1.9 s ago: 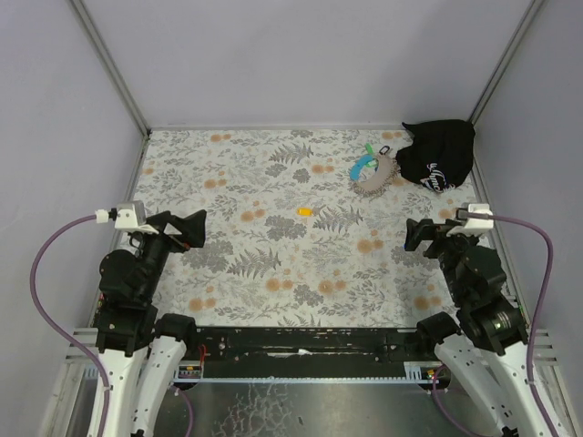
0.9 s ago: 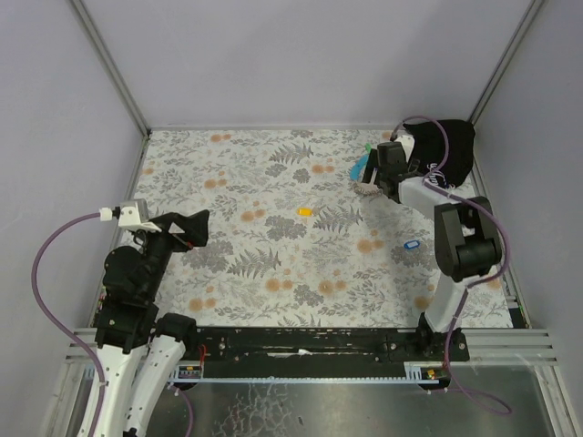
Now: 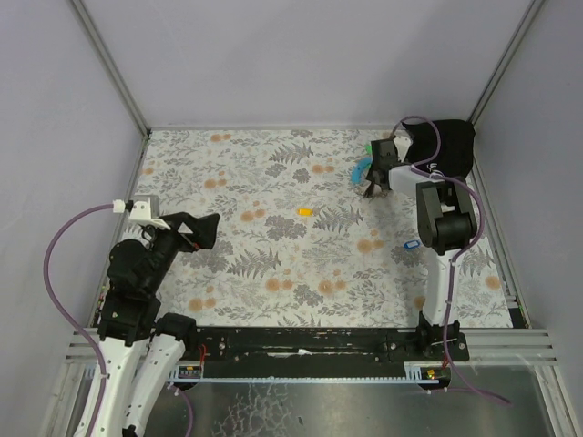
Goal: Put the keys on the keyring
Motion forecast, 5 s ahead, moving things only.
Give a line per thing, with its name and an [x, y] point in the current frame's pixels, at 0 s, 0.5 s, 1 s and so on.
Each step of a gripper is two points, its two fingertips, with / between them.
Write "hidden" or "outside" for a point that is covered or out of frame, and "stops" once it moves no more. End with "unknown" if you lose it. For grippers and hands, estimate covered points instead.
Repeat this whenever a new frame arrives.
large metal keyring with blue handle: [373, 175] [358, 205] [343, 235] [327, 254] [322, 256] [315, 254] [301, 246] [283, 236] [278, 226] [280, 230] [282, 236]
robot's left gripper: [191, 213]/[222, 215] [210, 216]/[237, 219] [237, 233]/[257, 229] [273, 257]/[289, 250] [294, 258]/[306, 250] [307, 250]/[307, 250] [292, 238]/[292, 238] [277, 228]/[277, 228] [272, 217]/[272, 217] [271, 223]/[271, 223] [279, 228]/[279, 228]
robot's right gripper: [377, 177]/[390, 182] [377, 206]/[392, 211] [353, 242]/[368, 243] [331, 251]/[345, 249] [324, 254]/[338, 250] [324, 256]/[337, 252] [319, 238]/[341, 227] [315, 230]/[338, 213] [312, 244]/[326, 225] [308, 257]/[316, 238] [304, 259]/[310, 244]

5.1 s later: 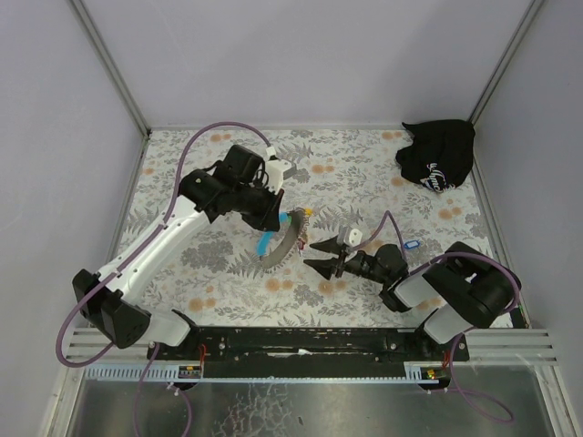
robot's right gripper: [304, 260]/[310, 245] [303, 258]/[305, 251] [302, 258]/[303, 255] [301, 257]/[302, 253] [305, 248]/[306, 245] [304, 254]/[305, 249] stops

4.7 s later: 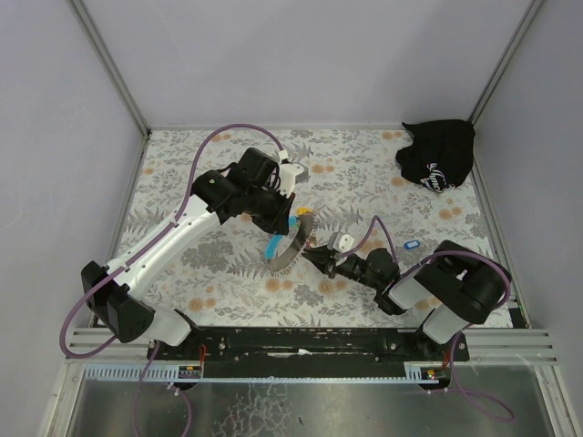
large metal keyring with blue handle: [289, 242] [289, 245] [289, 246] [289, 246] [288, 247] [285, 251] [283, 254] [280, 255] [284, 256] [288, 259] [286, 261]
robot's left gripper: [288, 232]/[289, 232] [289, 232]/[289, 232] [289, 235]/[289, 235] [289, 235]/[289, 235] [288, 236]/[288, 236] [277, 243]/[277, 243] [280, 245]/[283, 246] [267, 250]/[278, 252] [246, 242]/[262, 243] [269, 248]/[278, 254] [290, 253]/[294, 258]

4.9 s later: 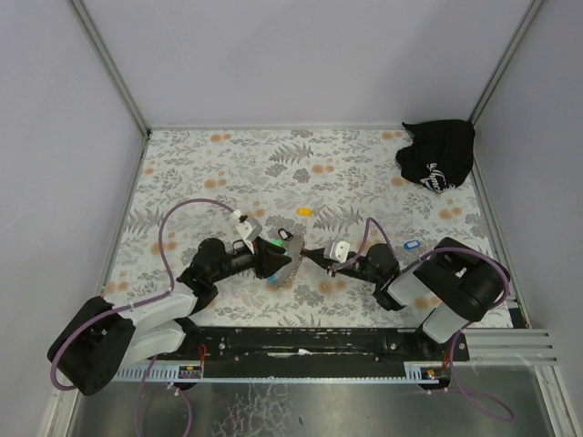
large metal keyring with blue handle: [286, 260] [285, 261] [284, 261] [284, 261] [285, 261] [285, 261] [287, 263] [277, 266] stops
robot's left gripper: [288, 252]/[292, 258] [295, 252]/[298, 255] [298, 254]/[299, 255] [300, 255]/[301, 256] [300, 257]/[301, 258] [302, 258]/[302, 258] [299, 255]/[299, 255] [294, 261]/[294, 261] [292, 257]/[292, 257] stops
robot's right gripper: [301, 251]/[301, 251] [301, 254]/[301, 254] [301, 255]/[301, 255] [301, 254]/[301, 254] [301, 255]/[301, 255] [301, 254]/[301, 254] [301, 251]/[302, 246] [303, 242]/[309, 230] [306, 212]/[317, 201] [306, 213]/[314, 207] [310, 218]/[315, 215]

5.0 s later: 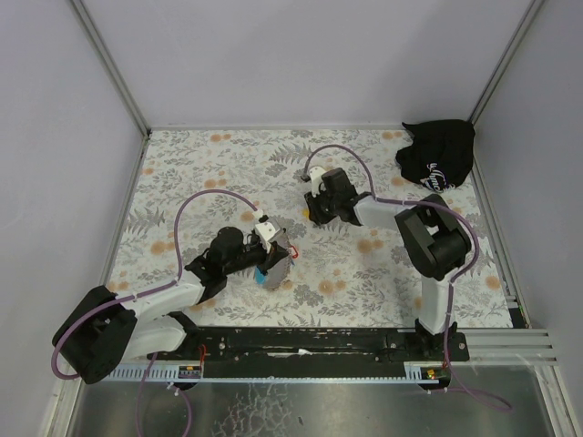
key with yellow tag: [310, 214] [321, 244] hidden [321, 243] [320, 242] [320, 239] [322, 236] [330, 243] stops
robot's right gripper: [311, 218]/[315, 215] [324, 249]/[330, 246] [328, 255]/[333, 250] [326, 253]/[332, 247] [327, 247]/[330, 244] [326, 245]/[326, 245] [329, 238]/[329, 238] [335, 242]/[338, 242] [338, 239]/[343, 237] [340, 244]/[344, 242] [340, 244]/[340, 244]

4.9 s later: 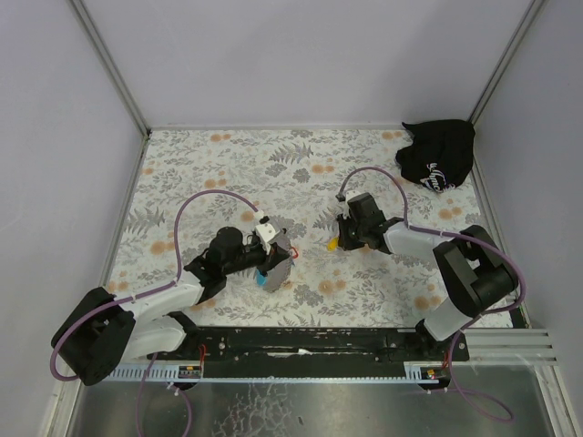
key with yellow tag: [333, 243] [333, 244] [333, 244] [332, 244] [335, 241] [351, 243] hidden [334, 237] [338, 235] hidden hidden
robot's right gripper: [340, 243]/[340, 243] [343, 232]/[344, 232] [338, 239]/[342, 237] [337, 241]/[340, 240] [342, 239]/[342, 239] [353, 239]/[353, 239] [356, 241]/[356, 241] [331, 236]/[331, 236] [327, 234]/[330, 231] stops

